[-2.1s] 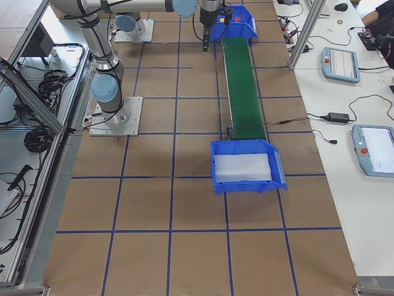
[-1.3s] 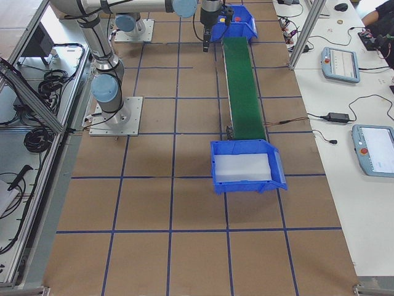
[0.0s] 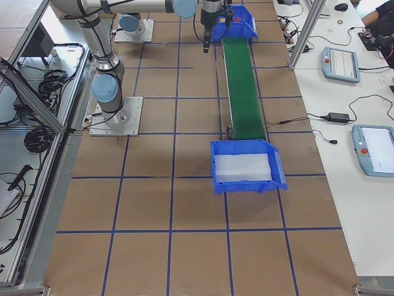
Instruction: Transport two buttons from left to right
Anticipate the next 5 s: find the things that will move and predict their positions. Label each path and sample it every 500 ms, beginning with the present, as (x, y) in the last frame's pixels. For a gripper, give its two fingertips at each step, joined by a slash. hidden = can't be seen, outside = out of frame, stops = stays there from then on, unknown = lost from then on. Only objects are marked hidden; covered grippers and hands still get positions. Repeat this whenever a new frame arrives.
robot's left gripper: (228, 1)/(228, 8) (226, 12)/(228, 18) (224, 15)/(226, 21) (223, 17)/(225, 23) (221, 19)/(223, 25) (222, 21)/(223, 25) (225, 16)/(227, 19) (229, 6)/(230, 9) (233, 12)/(234, 15) (236, 25)/(238, 28) (238, 28)/(240, 31)

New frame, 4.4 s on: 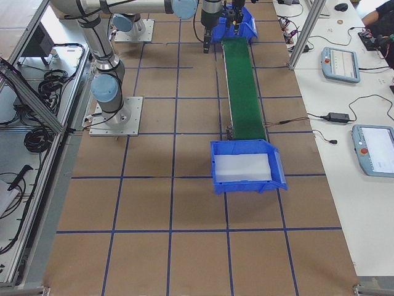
yellow push button: (236, 28) (235, 31) (234, 34) (234, 36) (234, 37) (234, 39) (234, 40) (235, 42) (235, 43) (235, 45) (236, 46)
red push button: hidden hidden hidden hidden (238, 22) hidden hidden hidden hidden (237, 20) (236, 12)
robot's left gripper: (236, 24)/(237, 27) (238, 28)/(240, 31) (237, 29)/(239, 32) (236, 23)/(240, 30) (239, 14)/(243, 21) (241, 10)/(244, 16) (235, 15)/(237, 21) (235, 17)/(238, 23) (237, 19)/(239, 24) (239, 19)/(240, 22) (237, 9)/(238, 12)

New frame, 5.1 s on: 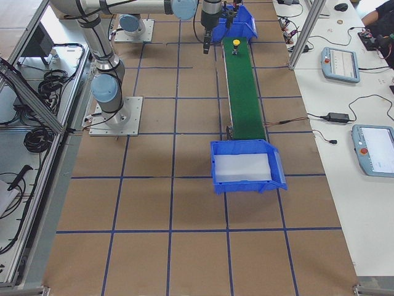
yellow push button: (236, 47) (236, 48) (236, 50) (236, 51) (237, 53) (237, 54) (237, 56) (237, 58) (238, 59) (238, 61) (238, 62)
red push button: (236, 10) (236, 19) (236, 28) (235, 32) (235, 35) (235, 36) (235, 38) (235, 39) (235, 41) (236, 42) (236, 44)
robot's left gripper: (236, 7)/(237, 10) (237, 13)/(239, 15) (236, 26)/(238, 29) (236, 30)/(237, 33) (235, 32)/(237, 34) (235, 27)/(239, 33) (230, 15)/(234, 21) outside/(222, 4) outside outside/(215, 0) outside/(215, 1)

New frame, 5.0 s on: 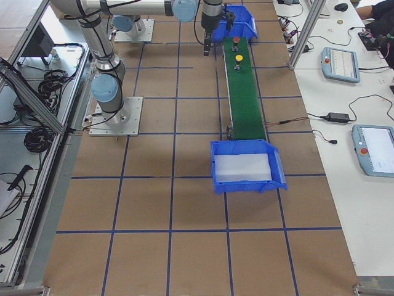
yellow push button: (238, 62) (238, 64) (239, 66) (239, 67) (239, 69) (239, 71) (239, 72) (240, 74) (240, 76) stops
red push button: (236, 44) (236, 45) (236, 47) (236, 48) (237, 50) (237, 51) (237, 52) (237, 54) (238, 55) hidden hidden
robot's left gripper: outside/(215, 1) outside/(215, 1) outside/(216, 1) outside outside outside stops
robot's right gripper: (208, 43)/(206, 55) (208, 43)/(206, 56) (208, 43)/(206, 56) (208, 44)/(206, 56) (208, 44)/(206, 56) (208, 44)/(206, 56) (208, 44)/(206, 56) (209, 45)/(208, 58) (214, 51)/(216, 63) (217, 62)/(223, 75) (219, 84)/(227, 100)

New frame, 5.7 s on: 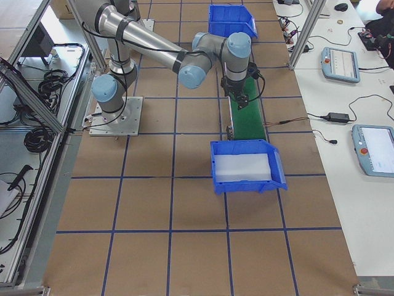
robot's right gripper: (228, 96)/(240, 109) (226, 96)/(239, 107) (222, 99)/(239, 105) (222, 101)/(240, 104) (229, 108)/(247, 110) (233, 110)/(250, 112) (232, 112)/(249, 112) (232, 113)/(250, 112) (232, 115)/(250, 115) (233, 115)/(250, 115) (234, 112)/(252, 112)

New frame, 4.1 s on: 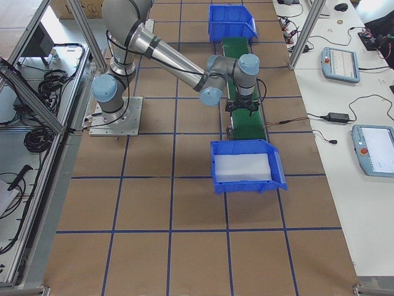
yellow push button: hidden hidden hidden (244, 103) (244, 105) (245, 107) (245, 109) (245, 113) (249, 129) (254, 146) (253, 156)
robot's right gripper: (232, 116)/(250, 116) (233, 115)/(251, 114) (234, 112)/(251, 112) (233, 111)/(250, 111) (233, 108)/(250, 108) (234, 109)/(252, 108) (235, 110)/(252, 109) (240, 113)/(248, 112) (253, 114)/(261, 113) (258, 143)/(266, 141) (246, 167)/(254, 166)

